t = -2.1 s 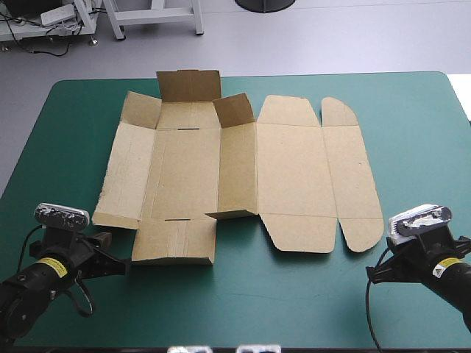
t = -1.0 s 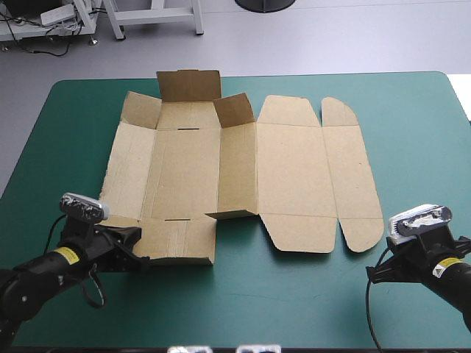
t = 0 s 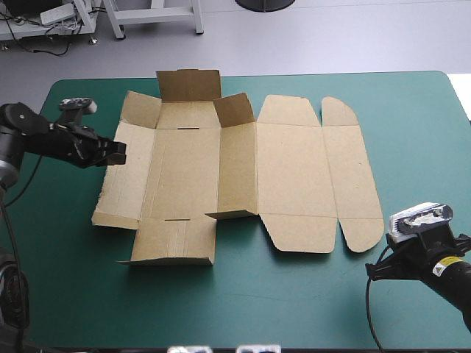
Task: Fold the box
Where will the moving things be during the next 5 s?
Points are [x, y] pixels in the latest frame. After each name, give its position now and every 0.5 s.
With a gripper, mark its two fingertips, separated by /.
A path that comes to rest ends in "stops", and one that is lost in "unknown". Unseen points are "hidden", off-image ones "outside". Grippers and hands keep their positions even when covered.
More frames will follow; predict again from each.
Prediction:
brown cardboard box: [238, 172] [238, 172] [239, 172] [240, 172] [244, 171] [255, 173] [266, 178] [255, 199] [244, 220] [235, 239] [245, 236]
left gripper: [120, 157]/[110, 163] [119, 173]/[106, 182] [125, 182]/[110, 191] [141, 178]/[128, 186] [145, 179]/[139, 184] [155, 158]/[152, 162] [170, 128]/[167, 131] [185, 133]/[183, 133] [200, 137]/[199, 135] [214, 142]/[213, 137] [218, 146]/[218, 142]
right gripper: [387, 238]/[392, 235] [387, 237]/[392, 234] [387, 237]/[392, 233] [387, 237]/[392, 233] [387, 237]/[391, 233] [386, 232]/[390, 228] [385, 221]/[389, 218] [383, 183]/[387, 179] [381, 145]/[386, 141] [377, 112]/[382, 108] [357, 115]/[361, 111]

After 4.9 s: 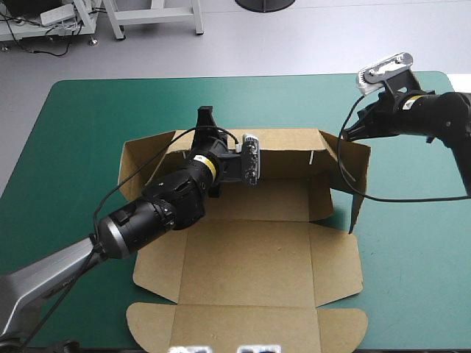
brown cardboard box: [245, 236] [240, 235] [235, 232] [232, 232] [230, 233] [228, 237] [226, 241] [225, 242] [225, 242] [222, 242] [218, 241]
left gripper: [219, 146]/[219, 142] [211, 146]/[211, 141] [205, 143]/[205, 139] [205, 145]/[204, 140] [205, 145]/[204, 140] [205, 152]/[204, 148] [206, 156]/[205, 152] stops
right gripper: [358, 115]/[362, 112] [351, 112]/[356, 109] [318, 130]/[321, 127] [319, 155]/[321, 152] [314, 176]/[315, 172] [312, 183]/[312, 177] [301, 194]/[310, 179] [292, 201]/[307, 181] [286, 204]/[304, 183] [282, 212]/[301, 187] [280, 218]/[299, 189]

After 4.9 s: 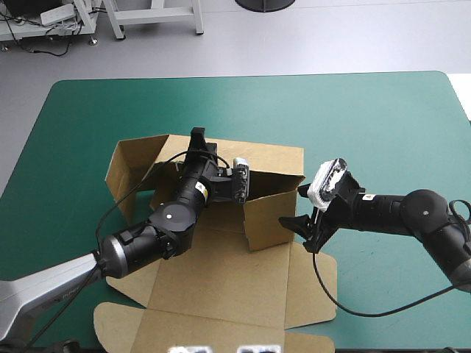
brown cardboard box: [217, 241] [225, 238] [229, 239] [231, 242] [230, 242] [229, 243] [230, 244] [234, 249] [239, 251] [240, 251] [245, 251]
left gripper: [208, 154]/[208, 150] [213, 151]/[212, 146] [217, 152]/[216, 148] [217, 154]/[216, 149] [215, 154]/[214, 149] [213, 154]/[213, 149] [215, 159]/[214, 148] [223, 181]/[219, 143] [236, 207]/[230, 161] [226, 212]/[201, 170] [150, 162]/[136, 144]
right gripper: [279, 220]/[298, 190] [285, 200]/[309, 181] [285, 192]/[312, 178] [293, 182]/[313, 172] [298, 178]/[311, 172] [300, 176]/[310, 173] [300, 177]/[310, 173] [299, 178]/[309, 173] [299, 178]/[308, 174] [299, 178]/[308, 174] [304, 178]/[312, 174]

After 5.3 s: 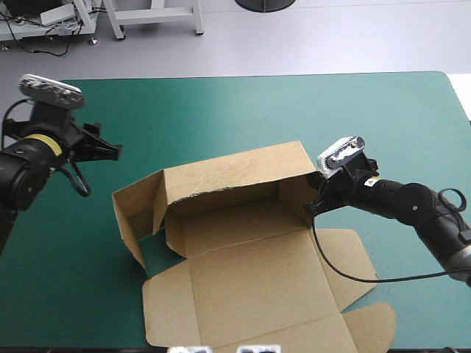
brown cardboard box: [249, 251] [256, 248] [260, 243] [268, 240] [268, 242] [268, 245] [267, 246] [266, 245] [271, 211] [271, 166] [275, 151]
left gripper: [99, 127]/[94, 126] [65, 122]/[55, 120] [59, 120]/[49, 118] [60, 121]/[50, 119] [63, 123]/[53, 120] [66, 124]/[57, 121] [68, 125]/[59, 122] [69, 126]/[60, 123] [68, 125]/[60, 123] [76, 130]/[71, 127] [114, 138]/[112, 135]
right gripper: [307, 179]/[315, 174] [310, 169]/[317, 166] [304, 153]/[310, 150] [286, 137]/[292, 134] [287, 155]/[298, 150] [289, 173]/[303, 166] [292, 180]/[304, 175] [292, 175]/[300, 171] [313, 137]/[320, 133] [341, 91]/[350, 87] [350, 74]/[361, 72]

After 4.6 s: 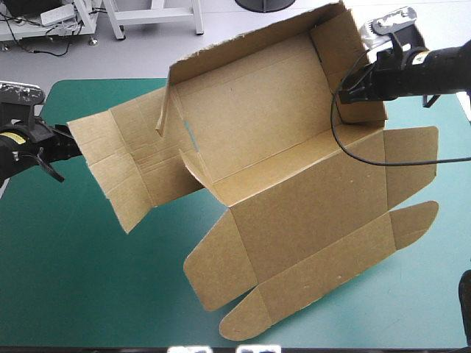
brown cardboard box: [269, 160] [277, 149] [281, 150] [274, 153] [268, 153] [265, 152] [253, 154] [242, 154] [234, 152] [223, 151] [224, 149]
left gripper: [82, 133]/[78, 130] [125, 139]/[123, 136] [171, 134]/[169, 133] [172, 120]/[172, 124] [184, 117]/[184, 123] [186, 117]/[186, 124] [180, 118]/[180, 125] [174, 119]/[174, 126] [171, 115]/[166, 126] [165, 109]/[155, 128] [158, 98]/[147, 122]
right gripper: [344, 85]/[353, 82] [351, 71]/[362, 69] [345, 74]/[356, 71] [332, 78]/[343, 75] [317, 80]/[326, 77] [312, 80]/[321, 77] [301, 82]/[309, 79] [291, 84]/[299, 81] [284, 81]/[291, 78] [275, 79]/[282, 76] [275, 77]/[283, 74]

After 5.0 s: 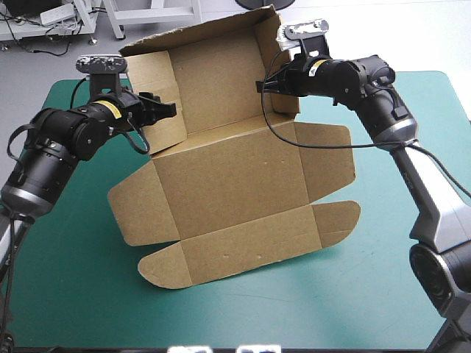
brown cardboard box: [224, 149] [234, 155] [242, 190] [246, 219] [246, 234] [249, 242] stops
left gripper: [158, 98]/[146, 122] [155, 102]/[146, 113] [165, 136]/[157, 139] [172, 157]/[166, 159] [181, 167]/[176, 169] [188, 175]/[182, 176] [197, 178]/[182, 176] [193, 173]/[178, 170] [181, 162]/[173, 162] [124, 131]/[116, 126] [96, 185]/[86, 181]
right gripper: [275, 76]/[283, 74] [281, 84]/[288, 82] [291, 115]/[298, 112] [295, 142]/[301, 140] [299, 162]/[305, 161] [301, 174]/[308, 173] [294, 182]/[311, 177] [293, 178]/[311, 173] [297, 167]/[309, 165] [305, 146]/[320, 161] [296, 156]/[308, 164]

